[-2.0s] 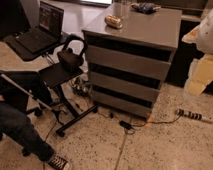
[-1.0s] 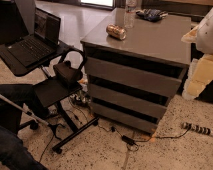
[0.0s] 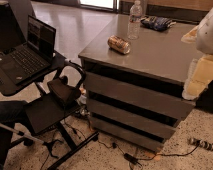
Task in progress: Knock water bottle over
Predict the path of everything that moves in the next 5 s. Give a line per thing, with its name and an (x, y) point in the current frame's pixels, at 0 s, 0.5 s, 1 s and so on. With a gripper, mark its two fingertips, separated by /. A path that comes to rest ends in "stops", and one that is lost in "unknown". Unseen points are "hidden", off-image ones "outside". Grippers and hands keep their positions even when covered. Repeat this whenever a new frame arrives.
robot gripper with yellow padded fingers: (188, 97)/(182, 40) (188, 97)/(182, 40) (188, 97)/(182, 40) (188, 97)/(182, 40) (188, 97)/(182, 40) (189, 97)/(182, 40) (189, 97)/(183, 40) (187, 95)/(181, 38) (182, 91)/(178, 32) (157, 86)/(158, 28) (120, 85)/(131, 30)

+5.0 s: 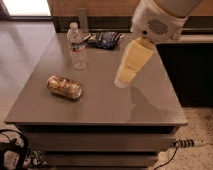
robot gripper with yellow padded fingers: (120, 85)/(131, 30) (80, 91)/(98, 36) (63, 94)/(83, 40) (57, 89)/(78, 38) (50, 88)/(71, 41) (46, 91)/(68, 47) (43, 94)/(68, 53) (44, 93)/(73, 56) (46, 93)/(78, 59) (46, 94)/(80, 61) (47, 94)/(81, 62)

